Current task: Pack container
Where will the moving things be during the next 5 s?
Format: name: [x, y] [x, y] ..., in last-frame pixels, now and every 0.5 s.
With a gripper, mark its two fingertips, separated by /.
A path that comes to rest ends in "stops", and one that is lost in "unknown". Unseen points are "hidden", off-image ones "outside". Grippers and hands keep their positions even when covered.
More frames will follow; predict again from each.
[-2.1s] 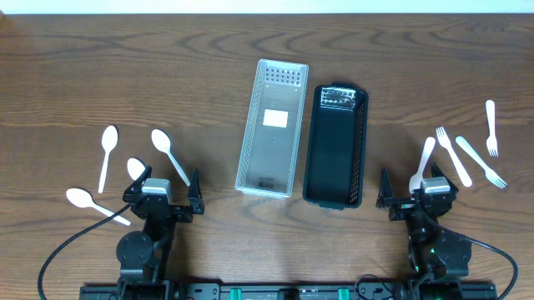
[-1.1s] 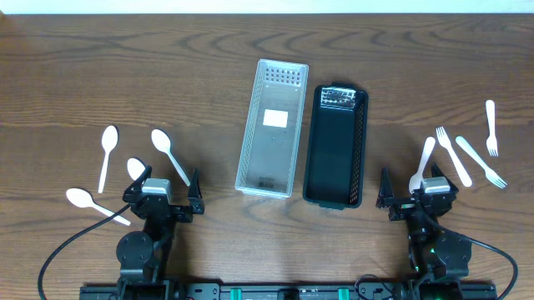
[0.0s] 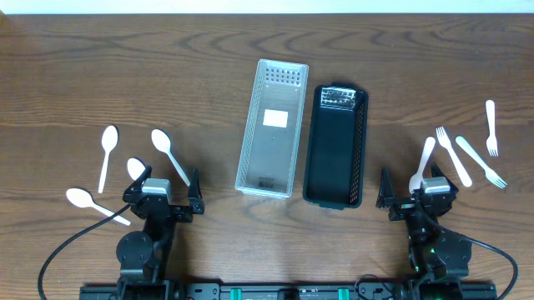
robot's left gripper: [151, 168]/[195, 171] [151, 168]/[195, 171] [148, 163]/[192, 163] [148, 164]/[192, 161] [148, 165]/[193, 162] [148, 165]/[193, 162] [148, 165]/[193, 162] [148, 165]/[193, 162] [162, 163]/[207, 167] [228, 165]/[264, 185] [237, 174]/[271, 195]
robot's right gripper: [384, 168]/[430, 164] [384, 168]/[430, 165] [388, 152]/[434, 151] [376, 105]/[403, 101] [295, 124]/[295, 124] [276, 158]/[276, 158] [283, 167]/[283, 167] [290, 167]/[290, 167] [308, 145]/[308, 145] [341, 140]/[341, 140] [342, 150]/[342, 150]

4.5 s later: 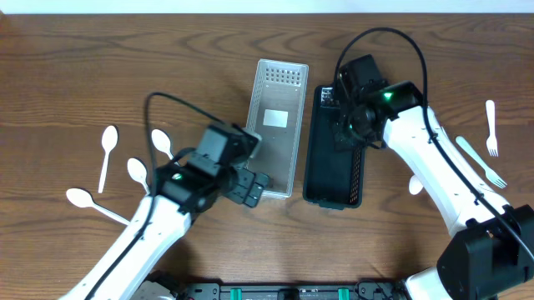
robot's left gripper: [228, 165]/[264, 185] [237, 174]/[271, 195] [250, 183]/[282, 207] [230, 165]/[266, 187] [196, 151]/[239, 164] [196, 152]/[239, 165] [196, 152]/[239, 165] [181, 154]/[225, 164] [174, 162]/[219, 170] [163, 162]/[209, 165] [163, 163]/[208, 165]
robot's right gripper: [341, 140]/[341, 140] [342, 150]/[342, 150] [342, 150]/[342, 150] [340, 149]/[342, 149] [323, 139]/[325, 139] [313, 137]/[315, 137] [315, 127]/[320, 126] [337, 98]/[380, 93] [430, 115]/[471, 140] [406, 154]/[441, 177] [400, 164]/[434, 185]

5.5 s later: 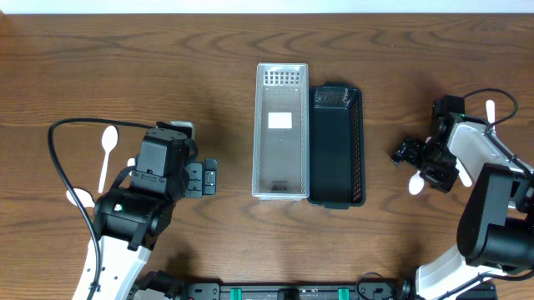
white plastic spoon: [422, 166] [422, 165] [421, 165] [421, 166] [401, 148] [360, 123] [342, 136] [338, 142] stops
robot's right gripper: [398, 165]/[431, 186] [399, 171]/[423, 186] [403, 175]/[418, 185] [405, 177]/[416, 184] [397, 166]/[409, 170] [342, 134]/[355, 135] [334, 150]/[346, 151] [330, 126]/[351, 125] [412, 90]/[460, 90] [432, 139]/[475, 142] [430, 138]/[471, 140]

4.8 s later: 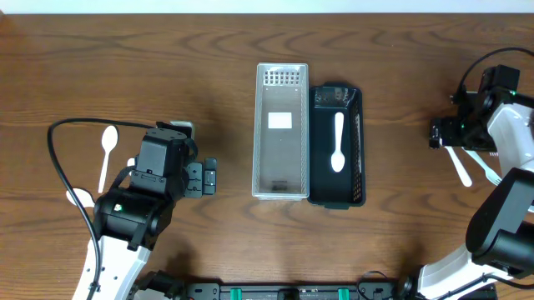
white plastic fork: [454, 156] [454, 156] [451, 158] [445, 160] [439, 159] [420, 156] [374, 153] [327, 149] stops
robot's right gripper: [431, 140]/[473, 143] [424, 146]/[463, 148] [423, 151]/[451, 152] [431, 152]/[443, 153] [435, 152]/[440, 153] [431, 140]/[432, 140] [365, 89]/[366, 89] [326, 129]/[340, 128] [357, 84]/[378, 86] [490, 89]/[506, 132] [497, 134]/[495, 172]

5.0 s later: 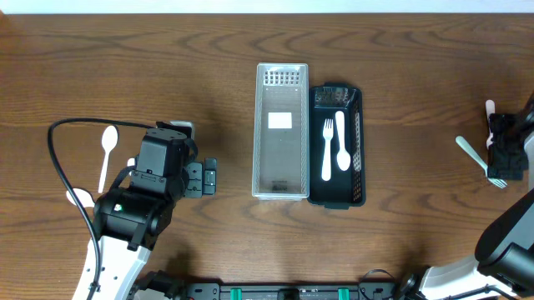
pale mint plastic fork: [481, 162] [481, 162] [479, 164] [477, 166] [473, 169] [471, 175] [470, 176] [444, 139] [375, 121] [344, 145] [335, 161]
robot's right gripper: [497, 134]/[495, 172] [482, 146]/[480, 184] [480, 153]/[478, 189] [481, 156]/[477, 191] [477, 166]/[477, 190] [476, 175]/[476, 182] [475, 178]/[475, 179] [450, 139]/[451, 140] [370, 115]/[371, 116] [334, 134]/[352, 135] [368, 89]/[398, 92]

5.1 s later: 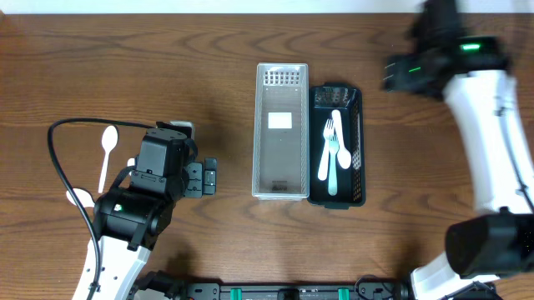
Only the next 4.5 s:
white plastic fork: hidden [491, 128] [491, 128] [491, 128] [491, 128] [491, 128] [489, 128] [489, 126] [480, 96] [387, 80]
robot's right gripper: [399, 74]/[434, 80] [495, 87]/outside [469, 109]/[506, 122] [474, 123]/[509, 137] [475, 124]/[506, 136] [474, 125]/[504, 137] [482, 128]/[495, 133] [488, 130]/[489, 130] [480, 105]/[481, 105] [374, 77]/[375, 77]

